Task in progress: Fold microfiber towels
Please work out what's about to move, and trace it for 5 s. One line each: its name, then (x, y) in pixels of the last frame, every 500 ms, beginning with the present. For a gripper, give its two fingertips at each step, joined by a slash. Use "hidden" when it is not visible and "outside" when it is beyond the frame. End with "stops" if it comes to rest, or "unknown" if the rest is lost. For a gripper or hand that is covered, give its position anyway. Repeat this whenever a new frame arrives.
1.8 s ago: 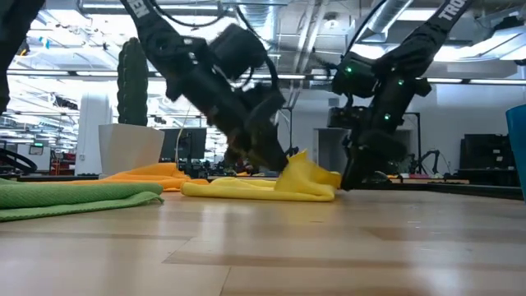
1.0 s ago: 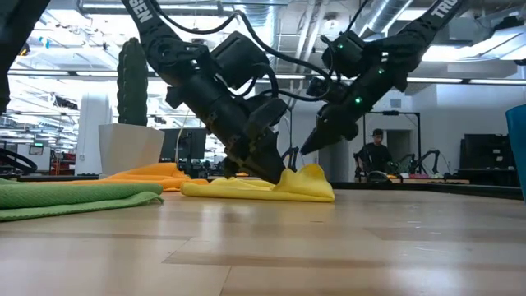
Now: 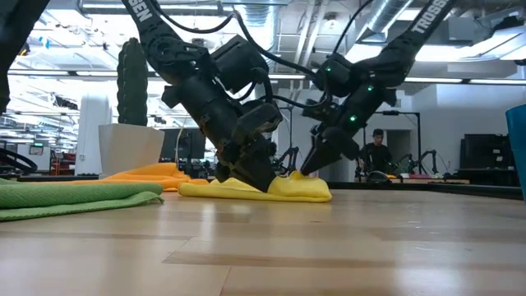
robot's left gripper: (279, 195)/(279, 195) (272, 174)/(272, 174) (278, 140)/(278, 140) (295, 179)/(295, 179) (271, 200)/(271, 200) (262, 206)/(262, 206) (234, 160)/(234, 160) (287, 149)/(287, 149) (272, 208)/(272, 208) (233, 215)/(233, 215) (189, 119)/(189, 119)
robot's right gripper: (302, 175)/(301, 172) (303, 191)/(302, 188) (301, 191)/(301, 188) (299, 189)/(299, 186) (295, 157)/(297, 158) (292, 188)/(293, 189) (292, 188)/(294, 190) (278, 173)/(280, 176) (275, 169)/(276, 172) (278, 172)/(279, 175) (276, 167)/(277, 170)

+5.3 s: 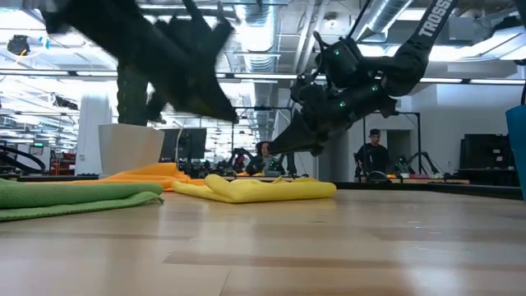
yellow microfiber towel: (255, 189) (252, 189) (251, 190) (283, 192) (293, 193) (291, 193) (287, 192) (287, 192) (287, 192) (292, 188) (298, 183)
robot's left gripper: (238, 121)/(238, 121) (214, 192)/(214, 192) (203, 202)/(203, 202) (213, 202)/(213, 202) (247, 161)/(247, 161) (242, 171)/(242, 171) (227, 90)/(227, 90) (222, 154)/(231, 146) (221, 190)/(234, 184) (229, 192)/(231, 191) (250, 173)/(250, 173)
robot's right gripper: (269, 151)/(270, 153) (271, 155)/(272, 156) (284, 198)/(284, 199) (330, 196)/(330, 197) (322, 137)/(322, 139) (355, 201)/(354, 203) (340, 143)/(341, 145) (316, 163)/(325, 168) (317, 193)/(326, 195) (320, 194)/(324, 195) (318, 172)/(318, 172)

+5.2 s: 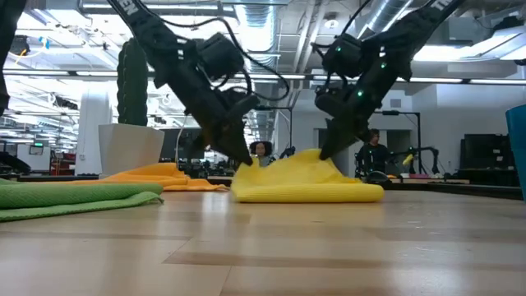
yellow microfiber towel: (300, 181) (297, 175) (300, 174) (306, 173) (309, 173) (301, 173) (297, 172) (299, 182) (301, 189) (301, 190) (302, 193)
robot's left gripper: (250, 163)/(250, 163) (254, 139)/(254, 139) (257, 131)/(257, 131) (269, 111)/(269, 111) (273, 141)/(273, 141) (273, 137)/(273, 136) (279, 127)/(279, 125) (276, 125)/(276, 122) (268, 131)/(269, 123) (286, 159)/(287, 157) (294, 208)/(294, 208)
robot's right gripper: (322, 160)/(322, 160) (326, 158)/(327, 158) (344, 153)/(344, 154) (361, 165)/(361, 165) (363, 165)/(363, 165) (362, 151)/(360, 152) (347, 111)/(344, 118) (364, 191)/(361, 190) (359, 197)/(357, 196) (337, 145)/(335, 148) (361, 198)/(361, 198)

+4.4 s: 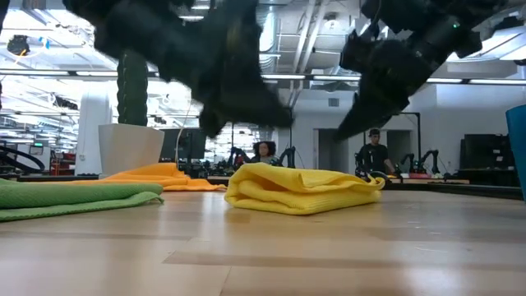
yellow microfiber towel: (301, 189) (302, 193) (301, 194) (299, 193) (305, 192) (333, 182) (375, 113) (463, 93) (516, 81) hidden hidden
robot's left gripper: (289, 128)/(291, 125) (295, 211)/(295, 211) (298, 120)/(299, 120) (278, 108)/(284, 92) (247, 106)/(257, 90) (237, 93)/(246, 78) (228, 94)/(237, 81) (226, 96)/(235, 83) (227, 97)/(238, 86) stops
robot's right gripper: (337, 137)/(336, 140) (362, 202)/(362, 202) (351, 136)/(354, 141) (346, 182)/(358, 185) (353, 211)/(359, 211) (369, 162)/(369, 162) (387, 40)/(387, 41) outside outside outside outside

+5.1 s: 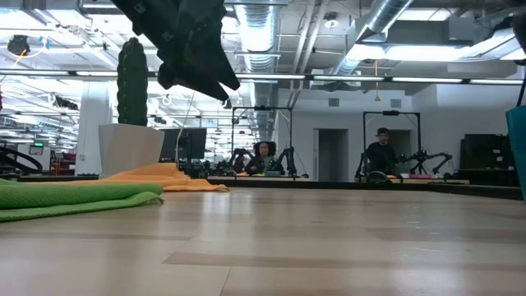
green microfiber towel: (70, 198) (70, 198) (70, 198) (70, 198) (70, 198) (70, 198) (70, 198) (91, 185) (116, 169) (140, 156) (153, 156)
robot's left gripper: (227, 97)/(237, 87) (226, 99)/(236, 88) (225, 100)/(235, 89) (225, 93)/(234, 80) (142, 65)/(148, 54) (59, 104)/(72, 86) (16, 97)/(40, 71) (19, 96)/(44, 71) (58, 95)/(78, 71) (138, 67)/(153, 47) (156, 60)/(165, 36)
robot's right gripper: outside outside outside outside outside/(517, 48) (286, 81)/(291, 94) (162, 123)/(174, 129) (125, 190)/(140, 190) (164, 157)/(164, 157) (182, 42)/(182, 42) (179, 41)/(179, 42)

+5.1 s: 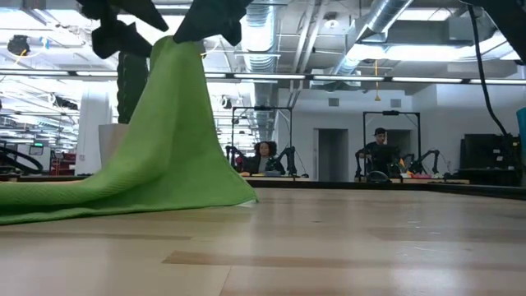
green microfiber towel: (156, 156) (156, 158) (155, 156) (147, 149) (139, 142) (129, 136) (131, 136) (143, 136) (227, 123) (289, 116) (291, 105)
robot's left gripper: (162, 58)/(168, 32) (163, 81)/(167, 55) (177, 68)/(176, 38) (177, 46)/(176, 43) (178, 17)/(178, 17) outside outside outside (195, 20)/(195, 20) (234, 33)/(234, 33) (243, 26)/(243, 26)
robot's right gripper: (178, 40)/(179, 41) (179, 40)/(179, 41) (182, 44)/(182, 44) (183, 45)/(183, 45) (229, 49)/(230, 61) (210, 107)/(211, 117) (202, 143)/(204, 146) (204, 155)/(204, 156) (292, 74)/(292, 74) (340, 57)/(340, 57) (350, 50)/(350, 50)

